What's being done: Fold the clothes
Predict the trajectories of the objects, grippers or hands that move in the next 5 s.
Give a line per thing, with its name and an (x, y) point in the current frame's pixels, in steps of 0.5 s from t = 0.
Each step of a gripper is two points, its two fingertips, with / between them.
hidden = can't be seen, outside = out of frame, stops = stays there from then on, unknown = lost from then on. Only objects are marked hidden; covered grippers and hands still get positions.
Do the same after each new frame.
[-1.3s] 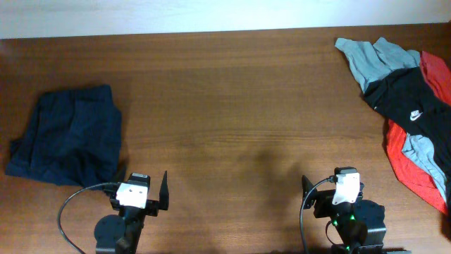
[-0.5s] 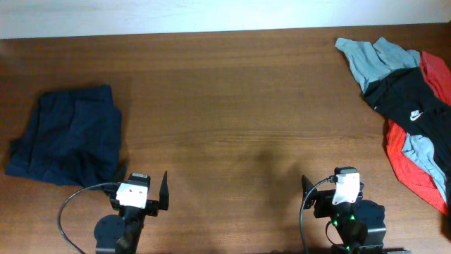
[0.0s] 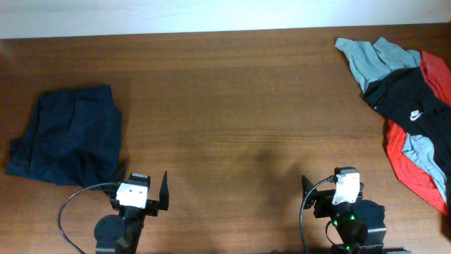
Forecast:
black t-shirt: (420, 113) (420, 113) (420, 113) (420, 113) (420, 113) (420, 113) (422, 111) (412, 104) (329, 100) (319, 123) (299, 141)
robot's left gripper: (126, 166)/(164, 171) (140, 156)/(178, 170) (130, 121)/(171, 136) (140, 95)/(177, 105) (139, 99)/(176, 108) (144, 102)/(180, 109) (145, 104)/(180, 110) (141, 98)/(177, 105) (113, 75)/(159, 86) (112, 76)/(158, 86) (102, 76)/(150, 84)
robot's right gripper: (304, 177)/(337, 174) (291, 177)/(321, 165) (310, 159)/(347, 146) (303, 127)/(335, 134) (406, 80)/(423, 108) (416, 92)/(427, 118) (423, 85)/(424, 86) (418, 26)/(419, 26) (342, 56)/(342, 56) (402, 75)/(402, 75) (259, 74)/(259, 74)

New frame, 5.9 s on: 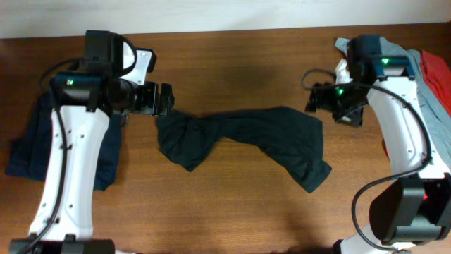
black t-shirt: (249, 140) (250, 140) (252, 140) (246, 138) (246, 138) (246, 138) (246, 138) (235, 132) (230, 138) (237, 147) (238, 147)
robot's left gripper: (135, 96)/(172, 101) (139, 100)/(175, 103) (139, 100)/(175, 103) (144, 102)/(179, 106) (156, 109)/(190, 116) (184, 130)/(209, 140) (190, 140)/(192, 140) (166, 99)/(167, 100) (137, 94)/(144, 96) (152, 108)/(170, 113) (164, 116)/(183, 122)
robot's right gripper: (306, 110)/(335, 121) (302, 159)/(326, 166) (321, 160)/(321, 160) (331, 140)/(331, 140) (325, 139)/(325, 139) (325, 137)/(325, 137) (325, 137)/(325, 137) (325, 137)/(325, 137) (334, 136)/(334, 136) (327, 134)/(349, 139) (323, 139)/(345, 144)

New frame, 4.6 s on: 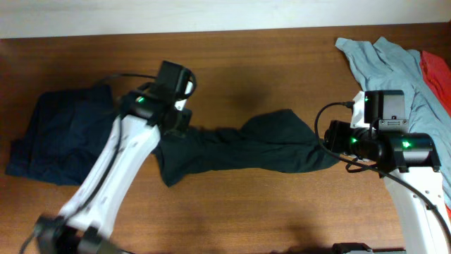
black t-shirt: (238, 147) (238, 147) (238, 147) (236, 144) (233, 140) (228, 134) (220, 126) (192, 125) (201, 108) (244, 118) (244, 146)
robot's left gripper: (160, 116)/(177, 121) (159, 112)/(178, 117) (169, 118)/(186, 124) (178, 121)/(178, 121) (164, 84)/(164, 84) (166, 90)/(166, 90) (165, 83)/(165, 83) (136, 51)/(136, 51) (160, 29)/(160, 29) (250, 31)/(250, 31) (210, 40)/(216, 44)
robot's right gripper: (326, 135)/(349, 140) (322, 139)/(344, 145) (322, 139)/(344, 145) (322, 139)/(344, 145) (321, 120)/(343, 125) (302, 140)/(319, 144) (305, 151)/(306, 151) (300, 150)/(308, 151) (290, 129)/(305, 130) (305, 130)/(323, 135) (319, 122)/(340, 128)

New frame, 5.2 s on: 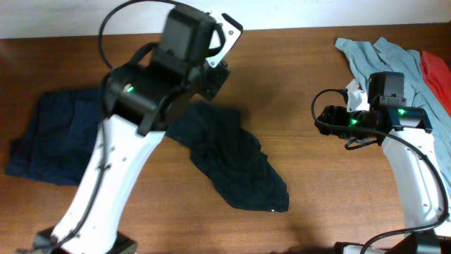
black t-shirt: (228, 157) (228, 157) (228, 157) (244, 151) (273, 140) (282, 136) (284, 138) (284, 138) (285, 138) (283, 128) (245, 115)
robot's left gripper: (207, 55)/(213, 59) (178, 54)/(190, 60) (170, 57)/(183, 63) (170, 57)/(183, 63) (166, 58)/(186, 66) (188, 85)/(209, 95) (230, 117)/(245, 132) (250, 126)/(262, 143) (248, 127)/(249, 127) (207, 90)/(208, 90) (163, 59)/(163, 59)
robot's right gripper: (316, 123)/(337, 128) (298, 133)/(320, 136) (257, 157)/(275, 152) (268, 158)/(268, 158) (310, 116)/(310, 116) (327, 120)/(328, 120) (329, 122)/(330, 122) (329, 123)/(330, 123) (329, 123)/(330, 123) (328, 126)/(328, 126) (323, 121)/(328, 122)

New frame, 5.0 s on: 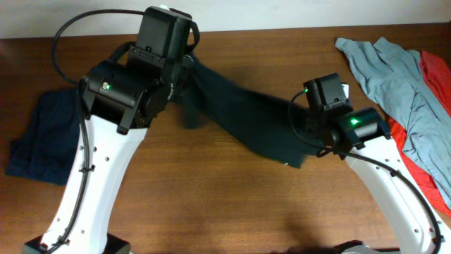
black t-shirt: (245, 115) (206, 113) (195, 102) (202, 88) hidden hidden hidden (185, 102) (177, 101) (169, 99) hidden
robot's left gripper: (163, 59)/(163, 59) (160, 57)/(161, 57) (164, 25)/(164, 25) outside outside outside (139, 5)/(145, 5) outside outside outside outside
robot's right gripper: (323, 121)/(328, 122) (310, 124)/(315, 124) (255, 125)/(265, 121) (193, 127)/(202, 120) (194, 132)/(206, 125) (190, 121)/(202, 115) (223, 101)/(236, 97) (203, 137)/(206, 126) (191, 155)/(201, 138) (192, 160)/(210, 146) (164, 173)/(181, 155)

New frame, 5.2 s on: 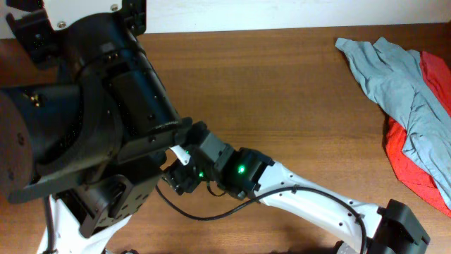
black t-shirt: hidden (151, 102) (195, 114) (314, 172) (305, 181) (272, 176) (259, 171) (259, 171) (259, 171) (263, 169) (273, 164)
robot's left gripper: outside outside outside outside (134, 38)/(161, 46) (113, 39)/(148, 48) (139, 47)/(173, 58) (184, 77)/(203, 85) (182, 87)/(199, 94) (179, 89)/(197, 95) (207, 91)/(225, 97)
robot's right gripper: (161, 176)/(179, 157) (151, 160)/(166, 145) (214, 138)/(214, 138) (353, 133)/(354, 132) (304, 122)/(305, 122) (222, 106)/(243, 100) (287, 117)/(317, 117) (269, 128)/(286, 128) (260, 134)/(272, 135) (280, 109)/(280, 109) (295, 86)/(295, 86)

